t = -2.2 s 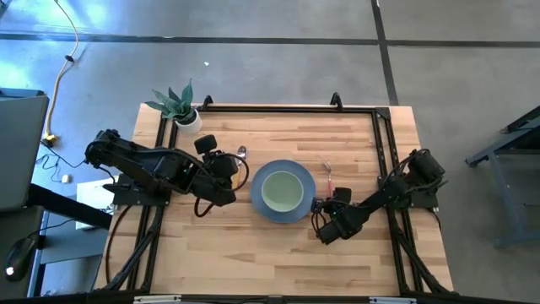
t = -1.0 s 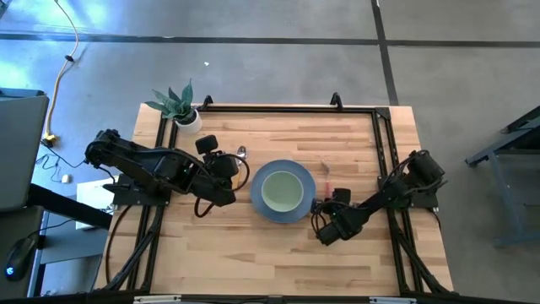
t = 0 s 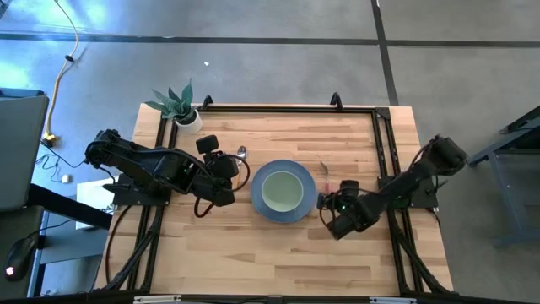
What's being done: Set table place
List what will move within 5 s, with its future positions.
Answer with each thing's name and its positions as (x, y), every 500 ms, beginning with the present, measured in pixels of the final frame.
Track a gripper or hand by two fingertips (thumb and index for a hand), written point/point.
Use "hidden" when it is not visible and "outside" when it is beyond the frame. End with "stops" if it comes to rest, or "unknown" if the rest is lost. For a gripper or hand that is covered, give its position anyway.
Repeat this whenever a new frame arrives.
fork with red handle: (326, 184) (326, 184) (326, 184) (326, 184) (326, 184) (328, 183) (332, 183) (333, 183) (336, 183) (340, 184) (340, 185)
robot's right gripper: (328, 194)/(332, 195) (326, 175)/(326, 175) (322, 171)/(322, 171) (327, 170)/(327, 170) (325, 170)/(325, 170) (329, 168)/(329, 168) (333, 168)/(333, 168) (328, 171)/(328, 171) (331, 171)/(331, 171) (335, 171)/(335, 171) (344, 177)/(344, 177)

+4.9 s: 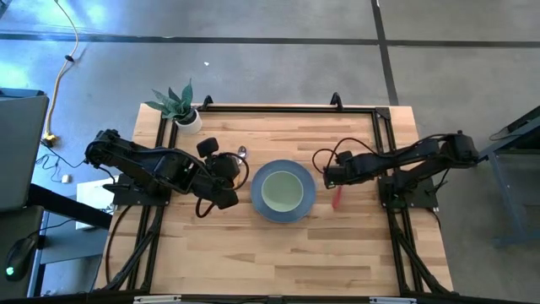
fork with red handle: (341, 185) (337, 188) (334, 190) (333, 195) (332, 199) (330, 200) (333, 196) stops
robot's right gripper: (342, 175)/(342, 175) (342, 176)/(342, 176) (334, 179)/(334, 179) (333, 187)/(333, 187) (334, 186)/(334, 186) (334, 184)/(334, 184) (333, 175)/(333, 175) (327, 169)/(327, 169) (338, 154)/(338, 154) (341, 151)/(341, 151) (343, 150)/(343, 150)

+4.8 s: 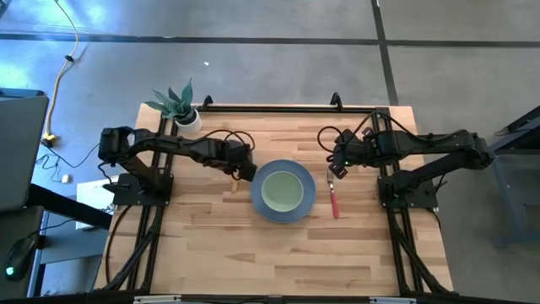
spoon with orange handle: (239, 169) (238, 169) (238, 169) (234, 167) (228, 160) (245, 170) (255, 184) (258, 192) (259, 193) (268, 183) (273, 179)
robot's left gripper: (234, 168)/(245, 172) (233, 171)/(244, 175) (234, 173)/(240, 175) (234, 173)/(235, 173) (225, 167)/(226, 168) (238, 174)/(239, 175) (251, 187)/(252, 189) (254, 192)/(254, 193) (254, 192)/(254, 194) (266, 185)/(266, 187) (271, 185)/(271, 187)
robot's right gripper: (343, 150)/(343, 150) (345, 147)/(345, 147) (347, 143)/(347, 143) (347, 143)/(347, 143) (347, 141)/(347, 141) stops

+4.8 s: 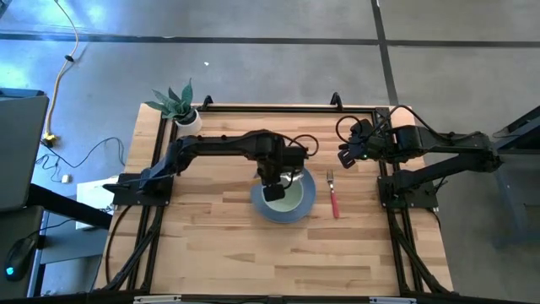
spoon with orange handle: (275, 177) (270, 183) (266, 190) stops
robot's left gripper: (271, 179)/(271, 181) (271, 189)/(271, 191) (261, 192)/(262, 194) (255, 192)/(256, 194) (261, 189)/(262, 191) stops

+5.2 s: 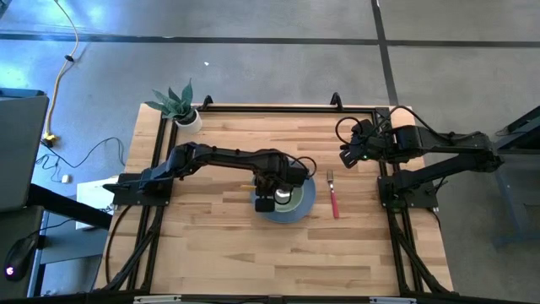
robot's left gripper: (262, 190)/(262, 192) (261, 191)/(261, 193) (260, 192)/(260, 194) (262, 190)/(262, 195) (273, 182)/(273, 191) (262, 156)/(262, 157) (213, 169)/(213, 169) (216, 174)/(216, 174) (210, 167)/(210, 167) (207, 169)/(207, 169) (211, 172)/(211, 172)
robot's right gripper: (353, 138)/(353, 138) (353, 138)/(353, 138) (353, 139)/(353, 139) (353, 139)/(353, 139) (353, 139)/(353, 139) (359, 138)/(359, 138) (371, 140)/(371, 140) (359, 154)/(359, 154) (350, 159)/(350, 159) (342, 166)/(342, 166) (342, 166)/(342, 166)

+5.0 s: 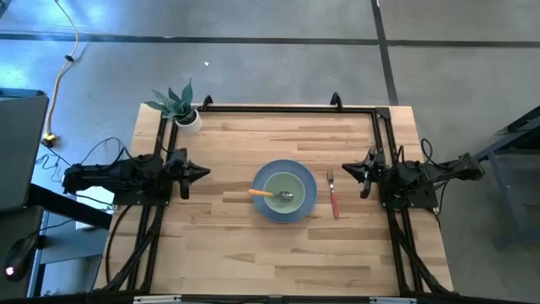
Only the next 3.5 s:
human hand: outside outside outside outside outside (0, 275)/(3, 263) (0, 269)/(4, 256) (0, 260)/(12, 247)

